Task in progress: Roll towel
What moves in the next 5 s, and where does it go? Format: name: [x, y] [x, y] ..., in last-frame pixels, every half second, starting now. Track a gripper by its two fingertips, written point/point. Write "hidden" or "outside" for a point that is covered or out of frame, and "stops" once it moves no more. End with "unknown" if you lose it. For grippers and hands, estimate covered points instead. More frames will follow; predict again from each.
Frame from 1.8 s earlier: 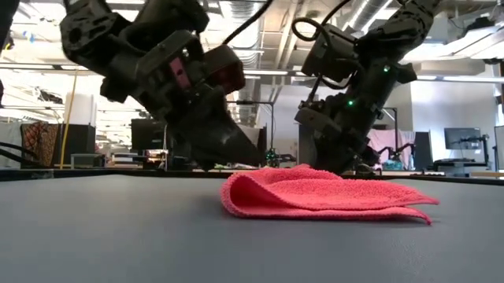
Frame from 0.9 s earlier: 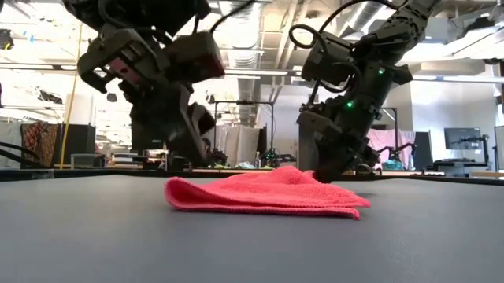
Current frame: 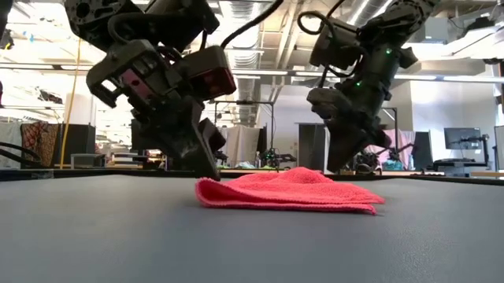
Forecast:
pink towel: [290, 191] [290, 191] [290, 191] [290, 191] [288, 190] [287, 192] [287, 192] [287, 193] [276, 193] [272, 193] [271, 193]
robot's left gripper: [215, 176]/[215, 176] [215, 178]/[215, 178] [214, 180]/[214, 180] [214, 180]/[214, 180] [207, 186]/[207, 186] [205, 188]/[205, 188] [218, 159]/[218, 159] [216, 161]/[216, 161] [226, 177]/[226, 177] [205, 195]/[205, 195] [251, 116]/[251, 116]
robot's right gripper: [325, 179]/[327, 180] [313, 172]/[325, 179] [306, 175]/[321, 185] [309, 177]/[313, 180] [307, 168]/[307, 168] [324, 177]/[328, 178] [334, 183]/[345, 186] [316, 161]/[326, 167] [302, 203]/[306, 205] [306, 207]/[308, 208] [305, 208]/[307, 209]

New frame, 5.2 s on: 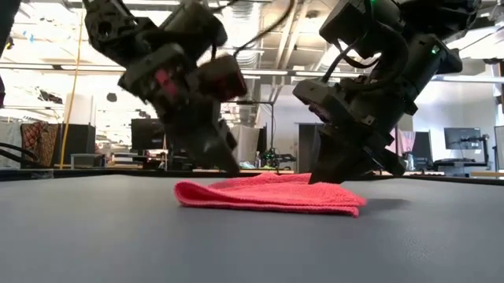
pink towel: [272, 193] [282, 193] [282, 193] [282, 193] [282, 193] [282, 193] [282, 194] [282, 194] [286, 194] [292, 194] [293, 194]
robot's left gripper: [235, 167]/[235, 167] [231, 170]/[231, 170] [265, 142]/[265, 142] [249, 188]/[249, 188] [248, 188]/[248, 188] [246, 188]/[246, 188] [244, 190]/[244, 190] [247, 187]/[247, 187] [250, 184]/[250, 184] [251, 183]/[251, 183] [251, 177]/[251, 177]
robot's right gripper: [306, 201]/[307, 202] [319, 179]/[320, 180] [325, 189]/[326, 190] [339, 190]/[340, 191] [323, 195]/[325, 195] [322, 207]/[323, 208] [334, 210]/[336, 211] [332, 195]/[333, 196] [332, 200]/[333, 200] [328, 168]/[329, 169] [324, 193]/[325, 193]

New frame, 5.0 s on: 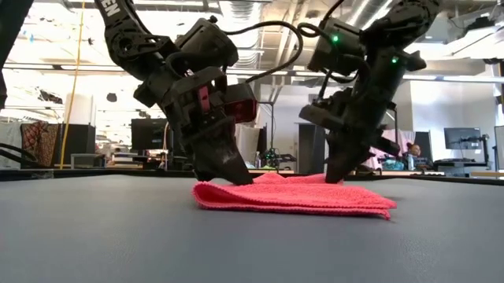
robot's left gripper: [251, 177]/[251, 177] [272, 138]/[272, 138] [283, 164]/[283, 164] [283, 177]/[283, 177] [274, 180]/[274, 180] [274, 180]/[274, 180] [274, 179]/[274, 179] [271, 174]/[271, 174] [266, 171]/[266, 171] [259, 187]/[259, 187] [259, 187]/[259, 187]
robot's right gripper: [324, 193]/[325, 193] [321, 173]/[322, 173] [329, 178]/[330, 179] [328, 189]/[329, 189] [335, 197]/[337, 198] [325, 175]/[326, 175] [319, 199]/[320, 199] [321, 201]/[322, 201] [312, 167]/[313, 167] [312, 183]/[313, 183] [311, 178]/[312, 178]

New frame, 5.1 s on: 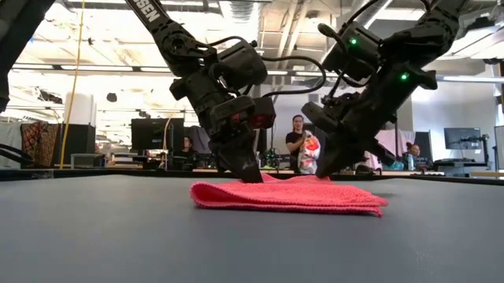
pink towel: [287, 194] [287, 194] [287, 194] [289, 194] [290, 193] [291, 196] stops
robot's left gripper: [259, 187]/[259, 187] [257, 188]/[257, 188] [254, 190]/[254, 190] [254, 190]/[254, 190] [253, 190]/[253, 190] [242, 195]/[242, 195] [238, 195]/[238, 195] [246, 192]/[246, 192] stops
robot's right gripper: [314, 183]/[315, 183] [314, 169]/[319, 172] [311, 188]/[323, 194] [313, 184]/[313, 185] [312, 183]/[317, 187] [309, 181]/[316, 186] [305, 176]/[313, 181] [301, 184]/[309, 191] [298, 177]/[299, 178] [311, 193]/[314, 195] [311, 193]/[316, 195]

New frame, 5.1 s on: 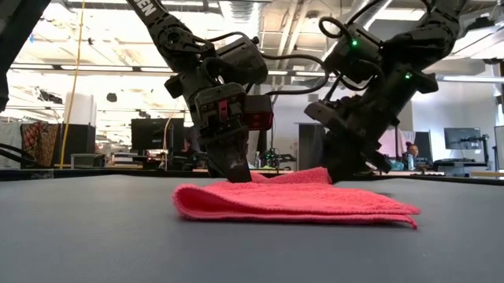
robot's left gripper: [246, 192]/[246, 192] [242, 184]/[242, 184] [268, 140]/[268, 140] [294, 155]/[294, 155] [304, 181]/[304, 181] [294, 180]/[294, 180] [307, 162]/[307, 162] [294, 181]/[294, 181] [290, 187]/[290, 187] [278, 195]/[278, 195] [276, 192]/[276, 192]
robot's right gripper: [309, 192]/[316, 196] [301, 158]/[314, 169] [299, 158]/[305, 165] [336, 150]/[336, 152] [332, 211]/[332, 212] [348, 244]/[349, 245] [345, 242]/[345, 243] [343, 238]/[343, 239] [337, 237]/[337, 239] [339, 239]/[340, 240] [338, 228]/[338, 229]

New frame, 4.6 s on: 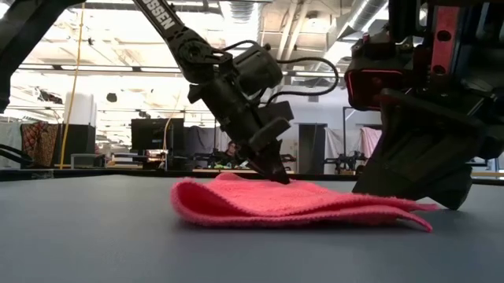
pink towel: [289, 202] [289, 204] [290, 206] [290, 208] [293, 203] [296, 199] [298, 196] [300, 195] [302, 194] [305, 194] [308, 194]
robot's left gripper: [275, 194]/[275, 194] [278, 185]/[278, 185] [273, 155]/[273, 155] [215, 166]/[215, 166] [222, 170]/[222, 170] [194, 190]/[194, 190] [135, 182]/[135, 182] [183, 162]/[183, 162] [205, 173]/[205, 173] [207, 159]/[207, 159] [197, 182]/[197, 182]
robot's right gripper: [342, 241]/[342, 242] [328, 213]/[328, 214] [295, 168]/[296, 169] [296, 159]/[296, 161] [338, 180]/[338, 183] [370, 256]/[370, 257] [374, 184]/[374, 185] [358, 152]/[358, 153] [425, 233]/[426, 233] [429, 179]/[429, 181] [432, 235]/[433, 235]

